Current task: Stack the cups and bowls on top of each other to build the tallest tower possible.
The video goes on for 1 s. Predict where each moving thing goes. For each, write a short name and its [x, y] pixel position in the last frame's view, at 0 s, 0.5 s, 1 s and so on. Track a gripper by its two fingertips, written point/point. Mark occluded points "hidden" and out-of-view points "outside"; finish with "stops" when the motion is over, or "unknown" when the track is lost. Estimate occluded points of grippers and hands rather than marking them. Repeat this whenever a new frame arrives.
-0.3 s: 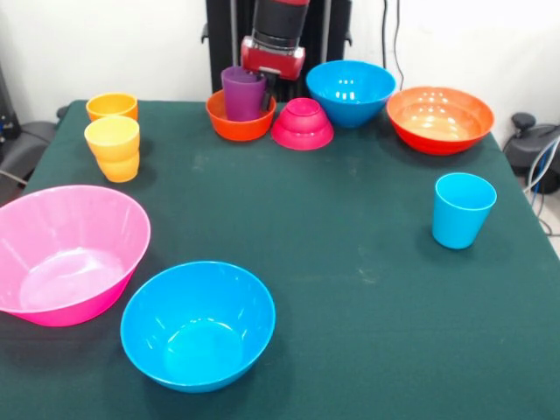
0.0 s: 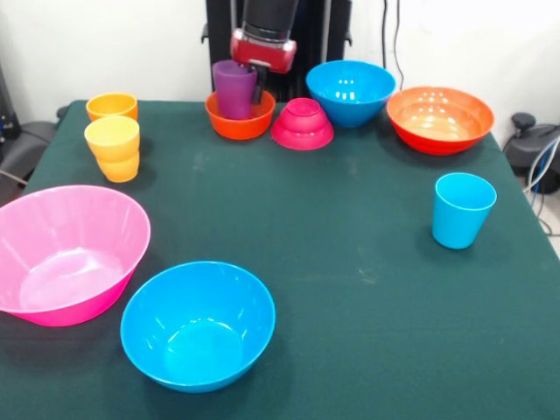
purple cup: [235, 89] [221, 86] [236, 100]
gripper: [246, 99]/[246, 99] [249, 107]/[249, 107] [257, 120]/[257, 120]

